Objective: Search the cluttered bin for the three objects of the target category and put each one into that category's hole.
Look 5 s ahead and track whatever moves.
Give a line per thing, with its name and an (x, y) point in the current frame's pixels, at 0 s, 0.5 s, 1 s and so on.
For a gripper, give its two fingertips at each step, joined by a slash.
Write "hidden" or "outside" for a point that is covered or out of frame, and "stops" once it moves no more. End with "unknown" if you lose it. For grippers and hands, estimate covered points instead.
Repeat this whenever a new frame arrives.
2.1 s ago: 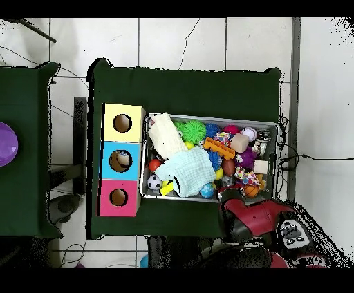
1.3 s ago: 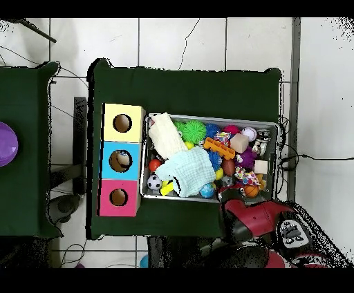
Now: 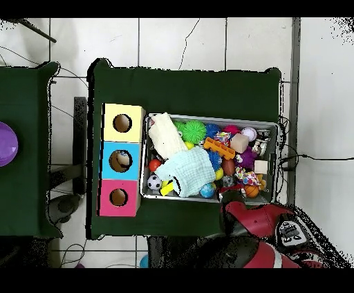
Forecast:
gripper: (225, 180)/(234, 177) (225, 180)/(234, 177) (225, 180)/(234, 177) (225, 180)/(235, 177) (228, 182)/(238, 180) (231, 185)/(241, 183) (230, 184)/(240, 182) (229, 184)/(239, 182) (222, 188)/(231, 185) stops

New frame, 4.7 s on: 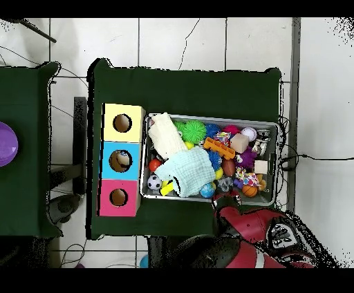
gripper: (221, 188)/(230, 185) (221, 188)/(230, 185) (224, 189)/(233, 186) (228, 187)/(233, 186) (229, 187)/(233, 186) (231, 185)/(234, 184) (233, 187)/(234, 187) (233, 186)/(234, 186) (233, 184)/(233, 184) (235, 182)/(235, 182) (230, 183)/(240, 181)

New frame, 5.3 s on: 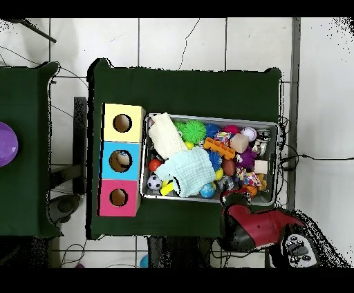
gripper: (230, 183)/(240, 180) (229, 183)/(239, 180) (228, 182)/(238, 180) (226, 182)/(236, 179) (225, 183)/(235, 180) (222, 183)/(232, 180) (219, 181)/(229, 178) (219, 181)/(229, 178) (224, 183)/(233, 180) (224, 185)/(234, 182) (222, 186)/(231, 183)

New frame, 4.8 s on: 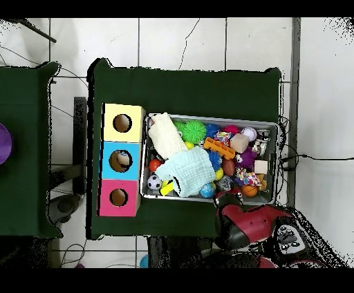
plastic-wrapped gray ball: (225, 184) (226, 184) (227, 184) (228, 184) (229, 183) (230, 183) stops
purple plastic bowl: (2, 144) hidden hidden (0, 122) stops
gripper: (222, 186)/(231, 183) (223, 186)/(232, 183) (225, 186)/(235, 183) (226, 186)/(235, 183) (227, 187)/(237, 184) (228, 186)/(237, 183) (229, 184)/(238, 181) (230, 184)/(239, 181) (230, 183)/(239, 181) (234, 182)/(237, 181) (234, 182)/(237, 181)

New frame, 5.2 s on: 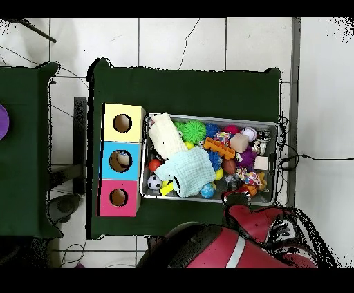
gripper: (234, 182)/(237, 181) (234, 182)/(237, 181) (232, 184)/(235, 183) (232, 187)/(235, 186) (234, 186)/(235, 186) (232, 187)/(232, 187) (226, 190)/(236, 187) (226, 190)/(236, 187) (223, 191)/(233, 188) stops

